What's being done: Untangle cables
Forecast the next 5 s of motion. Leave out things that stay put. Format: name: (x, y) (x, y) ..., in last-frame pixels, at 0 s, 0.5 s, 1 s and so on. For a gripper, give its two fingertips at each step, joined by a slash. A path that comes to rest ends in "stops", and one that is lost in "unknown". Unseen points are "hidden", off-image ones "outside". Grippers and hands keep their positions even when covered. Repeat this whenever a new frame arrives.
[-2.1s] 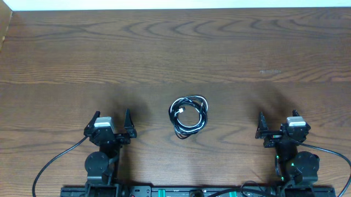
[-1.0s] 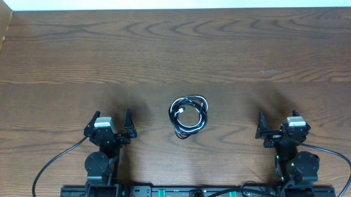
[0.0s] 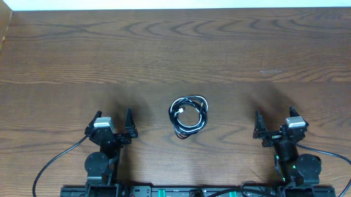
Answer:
white cable: (189, 113) (189, 113) (189, 113) (189, 113) (189, 113) (189, 113) (190, 113) (190, 115) (192, 120) (193, 117) (190, 100)
long black cable: (188, 117) (188, 117) (188, 117) (188, 117) (188, 117) (188, 117) (189, 117) (188, 118) (189, 122) (188, 120) (183, 103)
short black cable: (188, 115) (188, 115) (188, 115) (188, 115) (188, 115) (188, 115) (189, 115) (189, 117) (190, 122) (189, 119) (184, 102)
left gripper: (100, 111)/(129, 108) (116, 99)/(140, 101) (138, 102)/(154, 110) (161, 115)/(169, 128) (179, 107)/(179, 121) (184, 108)/(183, 123) (182, 110)/(180, 121) (180, 112)/(178, 122) (180, 115)/(178, 123) (183, 112)/(180, 118) (189, 99)/(186, 105)
right gripper: (258, 111)/(291, 106) (253, 107)/(275, 101) (241, 103)/(245, 95) (228, 103)/(220, 90) (237, 108)/(229, 93) (237, 108)/(229, 93) (237, 109)/(229, 94) (237, 109)/(229, 94) (239, 107)/(231, 93) (234, 108)/(225, 95) (219, 114)/(207, 105)

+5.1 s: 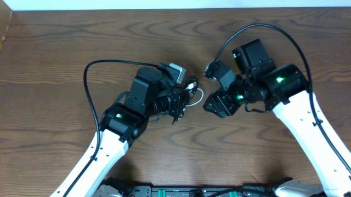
white cable: (190, 97) (190, 113) (187, 109) (188, 109) (188, 108) (186, 107) (207, 93) (227, 79) (237, 71) (245, 63) (246, 62)
long black cable: (182, 100) (186, 111) (190, 114) (190, 114) (190, 114) (189, 113) (204, 93) (219, 72) (228, 59) (237, 47) (237, 46)
short black cable: (183, 99) (194, 113) (196, 111) (196, 111) (196, 111) (195, 110) (206, 97) (216, 85) (211, 86) (201, 90) (201, 90)
left gripper: (190, 96)/(187, 102) (192, 82)/(184, 99) (149, 93)/(147, 108) (148, 100)/(146, 111) (148, 102)/(146, 112) (148, 102)/(146, 112) (148, 103)/(146, 113) (148, 103)/(146, 113) (148, 104)/(147, 114) stops
right gripper: (216, 115)/(203, 107) (222, 103)/(213, 87) (210, 114)/(197, 99) (195, 117)/(183, 104) (203, 107)/(196, 99) (206, 111)/(201, 106) (203, 100)/(197, 94) (199, 88)/(193, 83) (215, 74)/(209, 68) (235, 60)/(230, 51) (240, 62)/(233, 55)

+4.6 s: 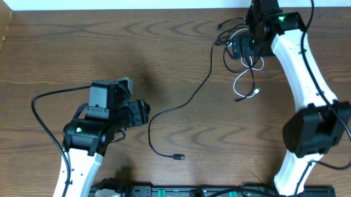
white cable: (245, 62) (246, 62) (247, 62) (246, 65) (230, 75) (204, 88) stops
long black cable: (237, 46) (237, 46) (237, 45) (237, 49) (215, 54) (189, 82) (190, 78) stops
short black cable: (201, 90) (201, 90) (201, 90) (199, 91) (187, 98) (177, 106) stops
right gripper: (236, 59)/(232, 51) (241, 62)/(234, 56) (243, 65)/(235, 60) (243, 72)/(237, 69) (219, 75)/(214, 71) (200, 83)/(190, 71) (214, 83)/(208, 68) (207, 101)/(196, 89) (200, 103)/(190, 91) (192, 98)/(184, 88) (188, 101)/(182, 89)

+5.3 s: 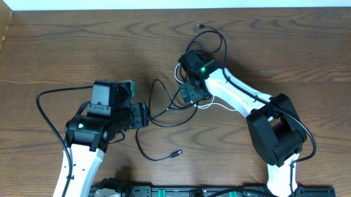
white cable: (203, 90) (203, 90) (203, 90) (203, 91) (203, 92) (204, 93) (204, 93) (213, 95) (217, 101) (211, 101) (211, 101)
long black cable: (188, 80) (188, 80) (188, 80) (188, 83) (189, 87) (192, 86) (192, 85) (200, 87) (208, 89) stops
short black cable: (174, 107) (174, 107) (174, 107) (176, 95) (178, 83) (193, 74) (203, 59) (259, 56) (272, 55) (250, 44) (267, 52)
left gripper: (150, 109)/(149, 117) (150, 109)/(149, 117) (150, 109)/(149, 117) (150, 109)/(149, 117) (150, 109)/(149, 117) (150, 109)/(149, 117) (150, 109)/(149, 117) (151, 110)/(150, 118) (159, 107)/(162, 117) (179, 100)/(190, 113) (199, 96)/(207, 109)
right gripper: (188, 103)/(181, 91) (189, 102)/(185, 91) (188, 98)/(184, 91) (194, 79)/(190, 71) (201, 58)/(197, 50) (206, 50)/(203, 43) (249, 24)/(245, 18) outside outside (315, 54)/(310, 42) (333, 85)/(327, 72)

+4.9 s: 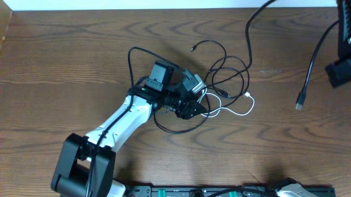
white cable: (211, 101) (213, 101) (216, 105) (216, 105) (216, 103) (213, 105) (215, 109) (217, 110) (219, 111) stops
long black cable: (208, 89) (208, 89) (207, 90) (207, 91) (206, 91) (205, 93) (205, 96) (205, 99) (206, 102) stops
short black cable: (264, 47) (285, 87) (292, 127) (293, 121) (302, 122) hidden (325, 75) (320, 68) (314, 61) (308, 55) (302, 54)
left gripper: (199, 97)/(207, 111) (197, 86)/(205, 95) (197, 87)/(201, 94) (197, 89)/(200, 96) (199, 87)/(200, 92) (198, 91)/(199, 95) (202, 104)/(202, 108) (204, 110)/(205, 114) (206, 116)/(207, 120) (209, 120)/(210, 125) (210, 117)/(213, 124)
right gripper: (333, 85)/(327, 72) outside outside outside outside outside (338, 86)/(335, 78) outside outside outside (307, 44)/(300, 38)

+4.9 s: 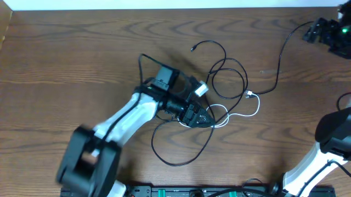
short black cable: (302, 54) (302, 54) (302, 54) (301, 54) (306, 60) (333, 77) (328, 127) (328, 149) hidden (326, 150) (326, 150)
left gripper: (212, 117)/(214, 124) (206, 115)/(211, 126) (199, 114)/(208, 128) (198, 116)/(209, 133) (202, 120)/(211, 137) stops
right gripper: (310, 43)/(303, 37) (295, 48)/(287, 42) (280, 52)/(272, 48) (272, 57)/(265, 53) (274, 62)/(269, 57) outside outside (345, 59)/(332, 45) (333, 87)/(306, 63) (346, 104)/(329, 80) (315, 133)/(305, 117)

